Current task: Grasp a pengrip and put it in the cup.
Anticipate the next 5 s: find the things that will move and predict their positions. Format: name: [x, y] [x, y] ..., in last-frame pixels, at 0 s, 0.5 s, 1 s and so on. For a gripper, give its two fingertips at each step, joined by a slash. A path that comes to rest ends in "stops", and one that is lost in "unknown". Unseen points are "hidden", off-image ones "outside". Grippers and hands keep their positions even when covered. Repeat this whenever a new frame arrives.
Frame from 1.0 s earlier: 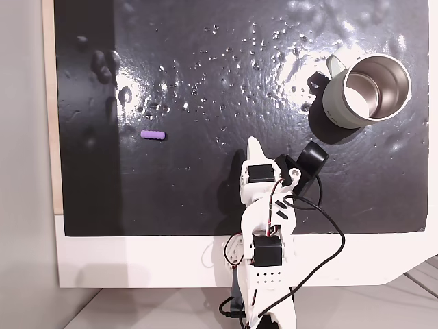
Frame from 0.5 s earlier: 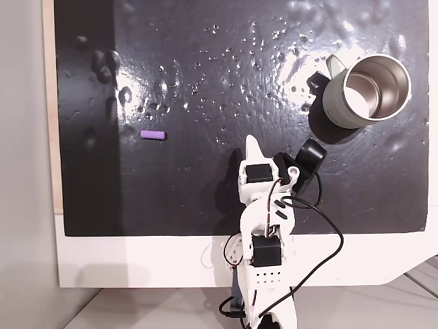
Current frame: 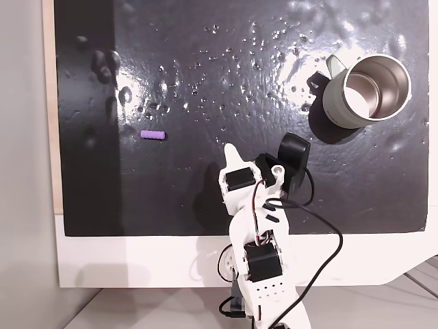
gripper: [234, 146]/[234, 146] [196, 137]/[196, 136] [167, 136]/[168, 108] [156, 146]/[154, 119] [158, 147]/[156, 123] [155, 143]/[155, 137] [143, 130]/[143, 128] [122, 105]/[121, 104] [186, 84]/[186, 82] [271, 82]/[272, 81] [365, 106]/[366, 104]

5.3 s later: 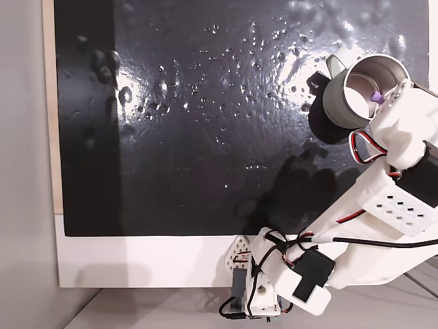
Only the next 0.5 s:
purple pen grip: [383, 101] [370, 93]
gripper: [385, 104]/[386, 103] [386, 105]/[426, 51]

